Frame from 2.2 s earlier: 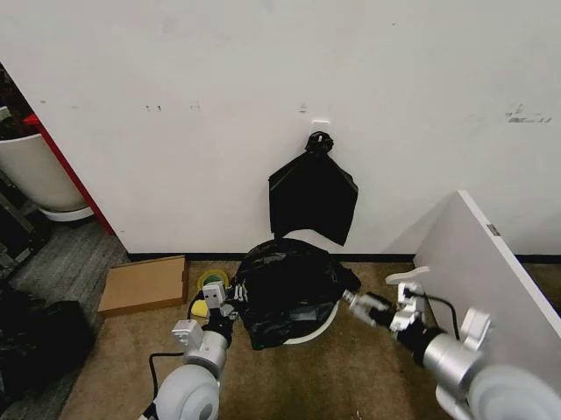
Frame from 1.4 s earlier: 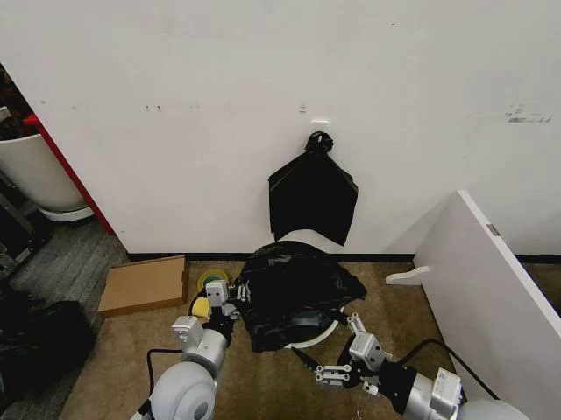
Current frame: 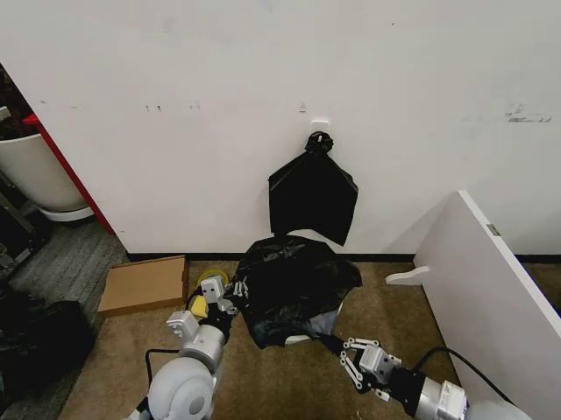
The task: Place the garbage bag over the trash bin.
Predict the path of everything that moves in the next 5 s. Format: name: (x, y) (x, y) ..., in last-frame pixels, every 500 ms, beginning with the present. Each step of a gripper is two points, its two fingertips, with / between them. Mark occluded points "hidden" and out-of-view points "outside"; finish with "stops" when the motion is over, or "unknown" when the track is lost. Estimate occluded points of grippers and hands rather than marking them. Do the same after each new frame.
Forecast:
black garbage bag: (291, 288) (289, 288) (287, 288) (285, 287) (283, 285) (281, 288) (285, 292) (284, 294) (288, 293) (290, 299) (288, 299)
green trash bin with white rim: (289, 293) (288, 293) (287, 293) (286, 294) (284, 297) (283, 300) (287, 305) stops
robot's left gripper: (244, 272)/(246, 271) (241, 270)/(243, 270) (245, 272)/(246, 272) (238, 271)/(240, 270) (234, 277)/(236, 276) (238, 282)/(240, 281) (241, 286)/(242, 285) (240, 285)/(242, 284) (243, 282)/(245, 281) (248, 287)/(249, 286) (244, 284)/(245, 284)
robot's right gripper: (319, 336)/(319, 336) (319, 360)/(319, 361) (317, 358)/(317, 359) (321, 345)/(316, 359) (335, 322)/(317, 356) (324, 311)/(307, 338) (315, 330)/(312, 335) (311, 347)/(311, 347) (311, 350)/(311, 351) (311, 355)/(311, 355) (301, 353)/(297, 363)

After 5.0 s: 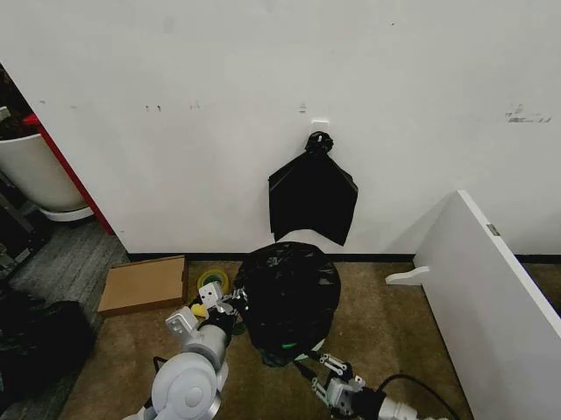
black garbage bag: (288, 299) (281, 296) (280, 290) (285, 286) (293, 288) (297, 290) (301, 292) (304, 296) (306, 297) (309, 299) (314, 303)
green trash bin with white rim: (288, 303) (282, 297) (281, 291) (286, 287) (294, 289) (299, 292) (302, 294) (306, 298) (308, 299) (311, 301) (315, 304)
robot's left gripper: (244, 284)/(245, 284) (238, 280)/(239, 279) (236, 273)/(237, 273) (243, 265)/(245, 265) (253, 265)/(255, 265) (257, 266)/(259, 266) (261, 268)/(262, 268) (264, 270)/(265, 270) (266, 271)/(268, 271) (268, 271)/(270, 271) (273, 273)/(275, 274)
robot's right gripper: (301, 353)/(297, 363) (310, 360)/(294, 396) (339, 304)/(312, 328) (316, 283)/(308, 288) (302, 274)/(302, 274) (292, 283)/(292, 283) (287, 287)/(287, 287) (288, 293)/(288, 293) (290, 287)/(290, 288) (287, 284)/(287, 284) (280, 288)/(280, 288)

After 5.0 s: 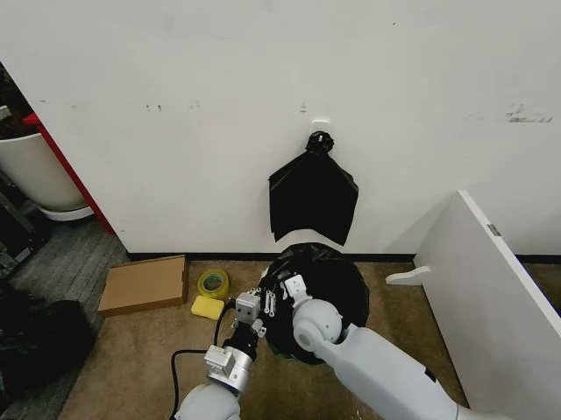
black garbage bag: (314, 303) (310, 300) (301, 295) (281, 285) (274, 287) stops
green trash bin with white rim: (315, 304) (315, 304) (306, 299) (286, 288) (278, 291) (277, 293) (278, 295) (281, 297) (281, 297) (279, 297) (277, 295)
robot's left gripper: (273, 273)/(275, 274) (274, 274)/(276, 274) (268, 272)/(270, 272) (247, 266)/(248, 266) (235, 272)/(237, 272) (234, 274)/(235, 273) stops
robot's right gripper: (280, 288)/(280, 288) (281, 287)/(281, 287) (281, 288)/(281, 288) (295, 285)/(277, 294) (338, 286)/(308, 297) (342, 321)/(316, 328) (325, 328)/(300, 336) (313, 333)/(301, 337) (309, 334)/(309, 334) (320, 336)/(320, 336) (323, 347)/(323, 347)

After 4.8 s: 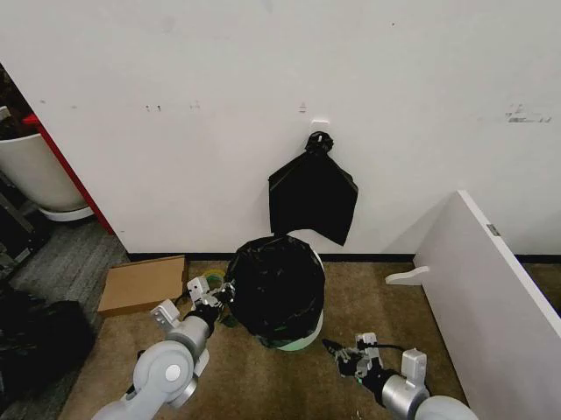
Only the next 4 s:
black garbage bag: (275, 289) (273, 289) (275, 294) (277, 301) stops
green trash bin with white rim: (278, 295) (276, 294) (277, 299) (278, 305) stops
robot's left gripper: (234, 278)/(236, 277) (233, 278)/(234, 277) (237, 285)/(238, 285) (239, 290)/(245, 287) (224, 290)/(245, 282) (194, 287)/(232, 286) (150, 304)/(200, 301) (157, 312)/(208, 310) (164, 314)/(215, 314)
robot's right gripper: (323, 344)/(323, 344) (325, 344)/(320, 345) (344, 326)/(324, 329) (343, 324)/(314, 329) (341, 323)/(311, 328) (387, 283)/(348, 287) (423, 290)/(376, 292) (431, 295)/(381, 297) (429, 297)/(380, 298)

